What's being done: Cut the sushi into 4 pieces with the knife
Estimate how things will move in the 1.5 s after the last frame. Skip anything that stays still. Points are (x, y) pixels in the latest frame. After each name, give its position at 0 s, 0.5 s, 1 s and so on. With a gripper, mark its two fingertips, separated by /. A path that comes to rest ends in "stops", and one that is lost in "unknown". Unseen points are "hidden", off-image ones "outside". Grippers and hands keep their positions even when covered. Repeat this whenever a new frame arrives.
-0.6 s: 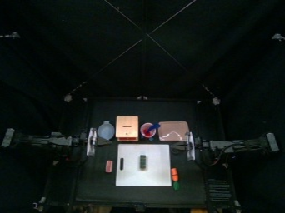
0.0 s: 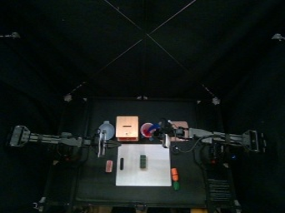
right gripper: (159, 141)/(159, 141) (152, 143)/(153, 138) (151, 143)/(152, 133) (150, 142)/(151, 133)

